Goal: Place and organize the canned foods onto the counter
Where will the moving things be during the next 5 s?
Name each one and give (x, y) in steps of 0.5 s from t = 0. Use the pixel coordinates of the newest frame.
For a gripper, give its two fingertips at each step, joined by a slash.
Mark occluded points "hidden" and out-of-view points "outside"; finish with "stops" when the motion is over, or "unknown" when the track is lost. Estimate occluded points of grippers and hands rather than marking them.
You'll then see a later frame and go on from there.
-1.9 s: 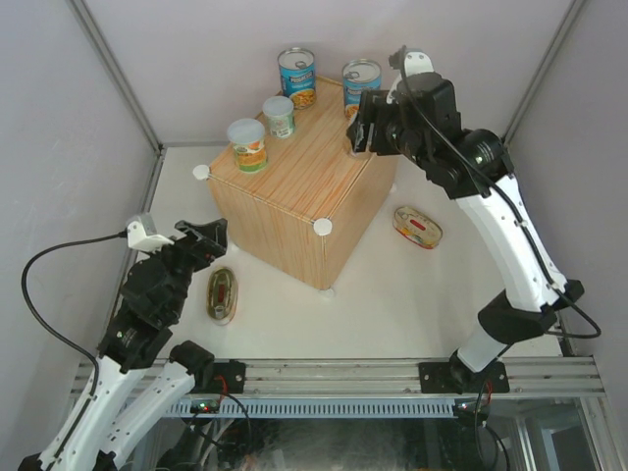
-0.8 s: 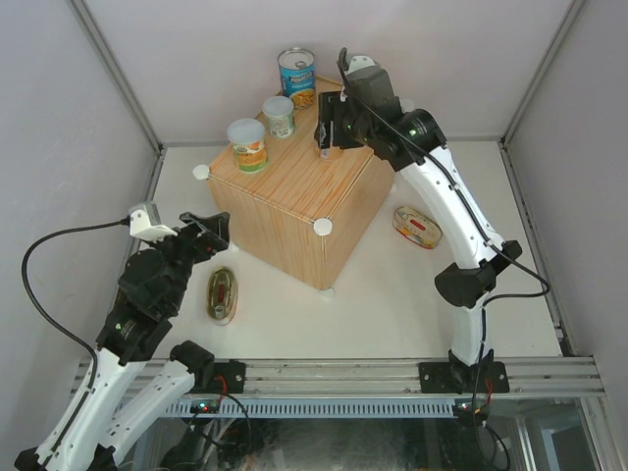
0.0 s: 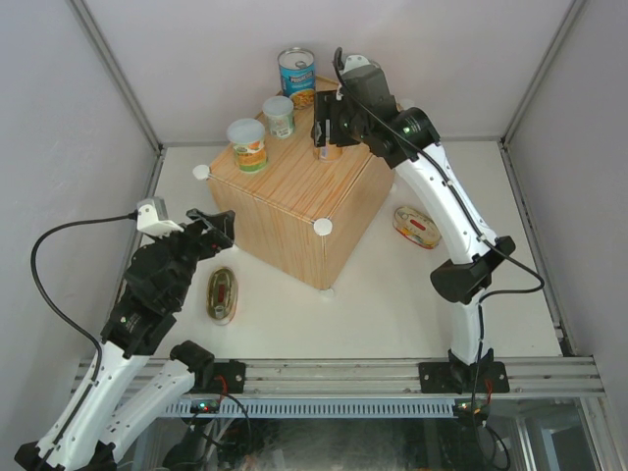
robot's left gripper: (203, 221)/(231, 211) (203, 221)/(231, 211) (202, 221)/(231, 210) (194, 218)/(223, 206) (197, 219)/(225, 205) (205, 214)/(230, 197) (193, 211)/(217, 192) (184, 218)/(207, 199) (184, 217)/(208, 197) (177, 221)/(200, 200) (175, 226)/(198, 206)
robot's right gripper: (315, 134)/(342, 130) (308, 131)/(342, 126) (314, 131)/(349, 127) (336, 147)/(374, 140) (404, 200)/(441, 200) (414, 224)/(449, 228) (421, 233)/(456, 240) (418, 230)/(453, 236) (426, 232)/(461, 240) (433, 242)/(468, 250) (434, 246)/(469, 255)

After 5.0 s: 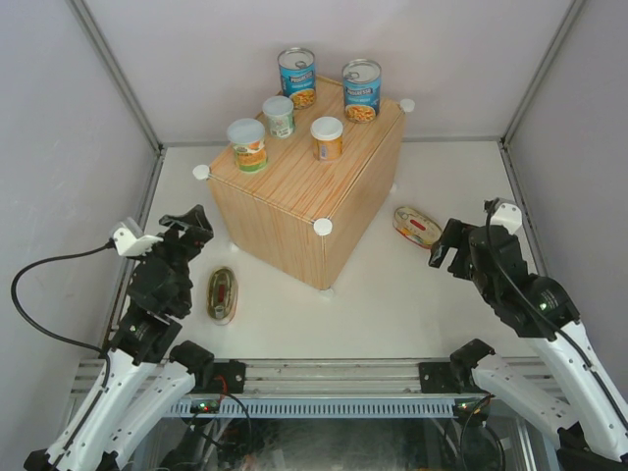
robot's left gripper: (175, 226)/(198, 206) (175, 228)/(198, 208) (178, 231)/(202, 211) (178, 234)/(199, 215) (184, 233)/(206, 216) (192, 230)/(217, 215) (193, 230)/(218, 215) (194, 229)/(219, 212) (193, 226)/(217, 210) (195, 225)/(220, 209) (200, 226)/(224, 210)
robot's right gripper: (434, 246)/(470, 255) (420, 254)/(456, 261) (412, 256)/(447, 262) (410, 256)/(445, 258) (417, 233)/(452, 231) (413, 236)/(446, 227) (412, 234)/(443, 223) (409, 231)/(439, 220) (408, 235)/(436, 225) (411, 234)/(431, 229) (411, 236)/(432, 233)

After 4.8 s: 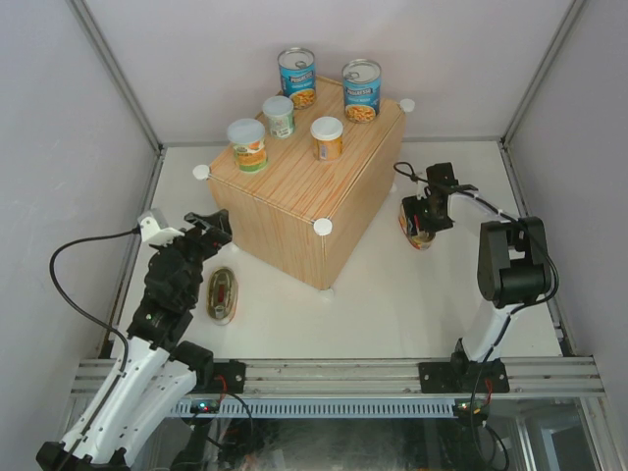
oval gold tin with red and yellow label: (417, 224) (419, 229) (425, 227) (422, 212) (401, 195) (349, 180) (307, 179) (296, 183) stops
robot's left gripper: (200, 226)/(224, 210) (199, 226)/(222, 211) (196, 233)/(218, 217) (196, 234)/(217, 218) (193, 233)/(214, 219) (191, 226)/(214, 216) (196, 210)/(221, 209) (210, 205)/(234, 206) (216, 198)/(239, 199) (223, 197)/(245, 197) (230, 197)/(253, 196)
robot's right gripper: (411, 235)/(432, 231) (411, 238)/(433, 236) (417, 241)/(440, 240) (416, 227)/(441, 225) (401, 208)/(430, 201) (346, 194)/(376, 181) (297, 192)/(326, 180) (283, 194)/(312, 186) (290, 193)/(320, 189) (290, 190)/(320, 187) (286, 189)/(315, 185)

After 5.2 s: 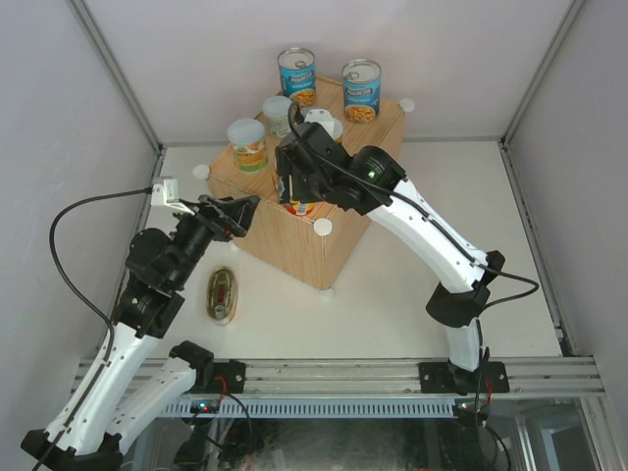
robot's left gripper: (233, 198)/(257, 196) (235, 198)/(259, 196) (235, 195)/(258, 192) (237, 194)/(260, 191) (244, 189)/(263, 188) (255, 188)/(272, 188) (261, 184)/(280, 184) (259, 181)/(279, 181) (244, 179)/(270, 178) (235, 181)/(265, 178) (229, 181)/(263, 178)
robot's right gripper: (286, 188)/(316, 185) (280, 188)/(322, 183) (284, 183)/(325, 178) (324, 173)/(338, 172) (332, 190)/(336, 190) (330, 191)/(333, 191) (321, 187)/(323, 187) (315, 191)/(318, 191) (306, 191)/(308, 191) (301, 192)/(304, 191) (299, 193)/(302, 192)

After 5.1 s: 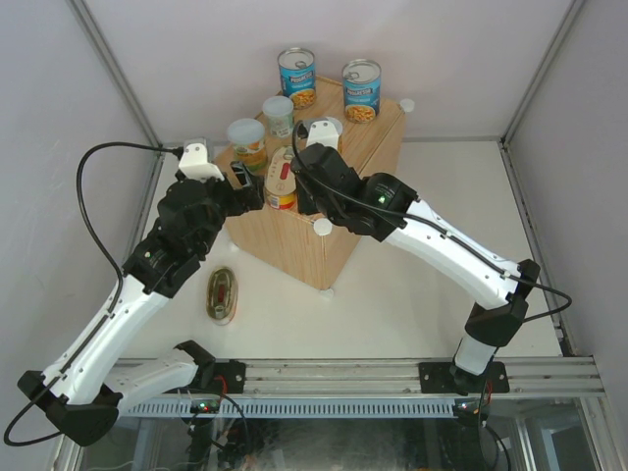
robot's left gripper: (227, 181)/(262, 177) (225, 182)/(261, 177) (222, 181)/(258, 176) (216, 181)/(252, 175) (218, 181)/(253, 174) (220, 180)/(256, 174) (218, 179)/(254, 173) (213, 178)/(249, 171) (211, 178)/(247, 171) (207, 179)/(243, 171) (203, 183)/(237, 174)
robot's right gripper: (298, 193)/(301, 193) (291, 196)/(295, 195) (287, 196)/(291, 195) (285, 196)/(289, 195) (297, 200)/(301, 199) (304, 188)/(311, 186) (301, 180)/(309, 179) (295, 180)/(303, 179) (286, 181)/(294, 180) (280, 180)/(288, 179) (269, 186)/(288, 182)

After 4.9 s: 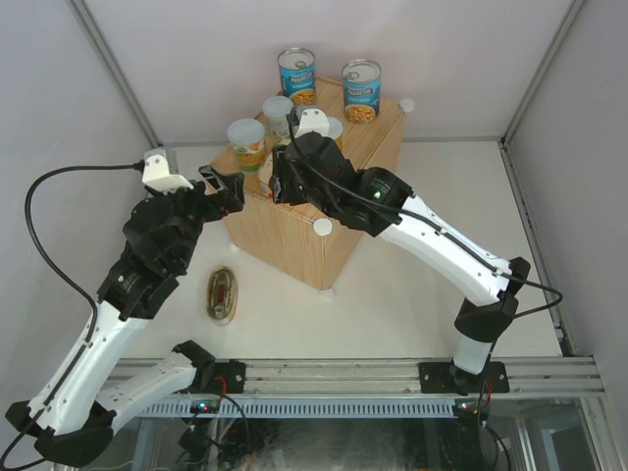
oval gold tin with pull tab: (222, 295) (222, 295) (222, 295) (222, 295) (222, 295) (222, 295) (222, 295) (223, 295) (226, 294) (232, 296) (237, 298)
robot's left gripper: (204, 182)/(239, 173) (194, 212)/(228, 201) (205, 262)/(237, 247) (214, 291)/(247, 277) (207, 303)/(240, 292) (206, 294)/(240, 286) (205, 300)/(239, 293) (207, 303)/(240, 296) (215, 306)/(241, 299) (226, 309)/(251, 301) (227, 312)/(252, 302)
robot's right gripper: (271, 184)/(288, 181) (275, 195)/(305, 187) (325, 199)/(368, 191) (351, 199)/(392, 193) (367, 205)/(407, 201) (378, 205)/(417, 202) (379, 204)/(417, 200) (380, 206)/(417, 203) (375, 208)/(411, 205) (375, 209)/(411, 206) (368, 211)/(404, 207)

